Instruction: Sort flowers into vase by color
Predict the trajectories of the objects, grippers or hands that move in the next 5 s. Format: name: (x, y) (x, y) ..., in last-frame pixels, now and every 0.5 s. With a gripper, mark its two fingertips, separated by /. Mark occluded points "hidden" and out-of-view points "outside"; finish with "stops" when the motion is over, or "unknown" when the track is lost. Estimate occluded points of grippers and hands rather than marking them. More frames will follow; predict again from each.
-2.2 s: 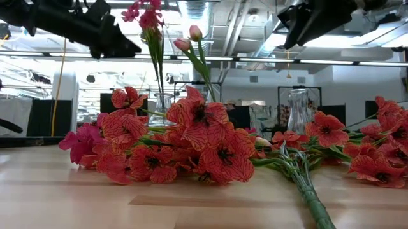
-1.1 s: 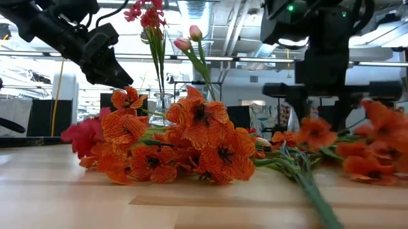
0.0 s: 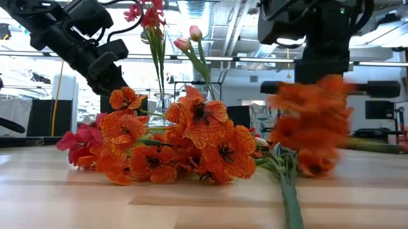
small orange flower bunch: (325, 129) (288, 97) (279, 47) (295, 14) (331, 16) (344, 16) (341, 22) (338, 27) (337, 31) (339, 31) (344, 38)
robot's right gripper: (318, 144)/(312, 143) (323, 131)/(319, 131) (299, 87)/(296, 87) (298, 30)/(297, 31) (330, 25)/(330, 25) (344, 27)/(344, 27) (348, 42)/(348, 42) (346, 36)/(346, 36) (346, 55)/(346, 55) (346, 54)/(346, 55) (350, 54)/(351, 55)

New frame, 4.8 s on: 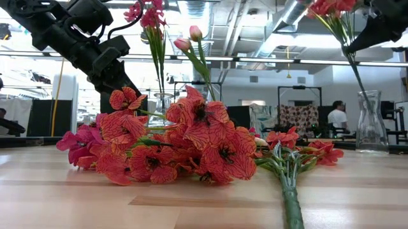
small orange flower bunch: (342, 32) (348, 48) (339, 61) (328, 59) (319, 61) (314, 65) (314, 64) (306, 65) stops
smooth clear glass vase: (372, 122) (376, 121) (360, 122) (341, 122) (329, 122) (326, 122) stops
robot's left gripper: (136, 101)/(140, 97) (136, 101)/(139, 97) (136, 101)/(139, 98) (136, 101)/(139, 97) (136, 101)/(139, 97) (136, 101)/(139, 97) (136, 101)/(139, 97) (136, 101)/(139, 97) (136, 101)/(139, 97) (136, 101)/(139, 97) (145, 82)/(145, 70)
robot's right gripper: (346, 50)/(347, 51) (351, 60)/(353, 61) (342, 78)/(344, 79) (330, 86)/(331, 86) (319, 83)/(321, 84) (314, 88)/(316, 88) (313, 90)/(316, 90) (312, 85)/(316, 86) (309, 86)/(318, 88) (327, 78)/(333, 82) (331, 65)/(335, 73)

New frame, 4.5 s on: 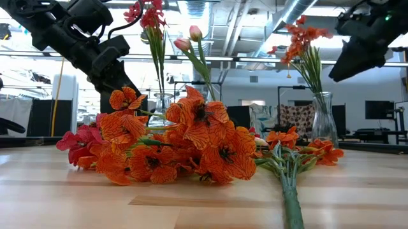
pink tulip: (226, 144) (226, 144) (226, 144) (226, 144) (226, 144) (226, 144) (226, 144) (226, 144) (228, 144) (237, 131) (244, 90)
robot's left gripper: (136, 101)/(139, 97) (145, 82)/(145, 70) (148, 49)/(146, 30) (183, 48)/(186, 30) (230, 82)/(245, 76) (214, 120)/(231, 120) (212, 134)/(225, 134) (212, 151)/(222, 152) (217, 147)/(222, 147) (231, 133)/(231, 133) (247, 95)/(247, 95)
robot's right gripper: (327, 78)/(333, 82) (331, 65)/(335, 73) (331, 65)/(334, 72) (330, 64)/(333, 71) (327, 60)/(330, 69) (328, 60)/(331, 69) (328, 60)/(331, 69) (328, 60)/(331, 69) (329, 60)/(331, 69) (328, 56)/(331, 65) (328, 27)/(327, 39)

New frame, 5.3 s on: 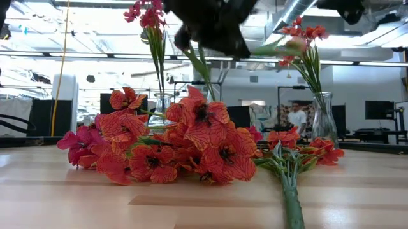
pink tulip: (236, 56) (208, 25) (183, 1) (172, 3) (190, 9) (217, 13) (234, 21) (242, 29) (245, 33) (242, 46) (240, 48)
robot's left gripper: (247, 57)/(247, 57) (235, 4)/(235, 4) outside outside outside outside (188, 26)/(191, 24) (197, 67)/(199, 62) (199, 72)/(201, 68) stops
robot's right gripper: outside/(318, 12) outside/(303, 9) outside outside outside outside outside/(244, 0) (244, 14)/(245, 15) (246, 19)/(247, 20) (240, 37)/(241, 37) (237, 39)/(238, 40)

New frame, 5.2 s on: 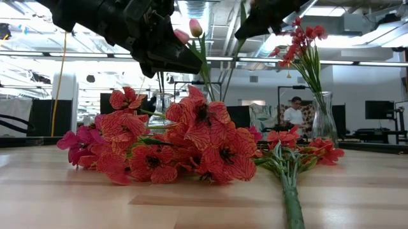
pink tulip: (239, 48) (241, 50) (234, 59) (236, 59) (237, 59) (234, 64) (232, 71) stops
robot's left gripper: (200, 71)/(201, 66) (200, 71)/(201, 66) (200, 71)/(202, 66) (200, 71)/(202, 66) (200, 71)/(202, 66) (199, 71)/(201, 66) (199, 71)/(201, 66) (199, 71)/(201, 66) (199, 72)/(201, 67) (198, 68)/(198, 60) (179, 78)/(177, 70)
robot's right gripper: (236, 37)/(238, 39) (234, 37)/(239, 40) (226, 43)/(232, 47) (223, 49)/(232, 53) (232, 43)/(240, 48) (224, 53)/(232, 57) (232, 67)/(238, 69) (250, 73)/(254, 75) (247, 52)/(247, 57) (243, 36)/(240, 46) (225, 90)/(221, 92)

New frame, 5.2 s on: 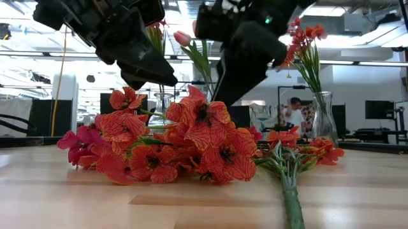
large orange poppy bunch: (178, 139) (178, 139) (179, 139) (179, 139) (196, 138) (280, 147) stops
orange flower bunch with thick green stem: (291, 163) (291, 163) (291, 163) (290, 162) (269, 158) (217, 146) (218, 145) (220, 144) stops
magenta flower bunch: (142, 144) (142, 144) (143, 143) (148, 135) (163, 90) (189, 40) (193, 40) (189, 33) (186, 25) stops
robot's left gripper: (176, 82)/(173, 74) (174, 85)/(171, 78) (173, 86)/(171, 78) (165, 65)/(162, 56) (126, 33)/(122, 26) (108, 21)/(106, 14) (118, 35)/(119, 27) (115, 40)/(115, 26) (137, 30)/(141, 8) (167, 52)/(179, 40) (182, 48)/(195, 37)
robot's right gripper: (215, 112)/(213, 110) (203, 128)/(202, 127) (202, 159)/(201, 153) (200, 155)/(200, 153) (195, 97)/(195, 98) (211, 52)/(211, 54) (214, 52)/(214, 54) (208, 48)/(208, 50) (198, 36)/(198, 39) stops

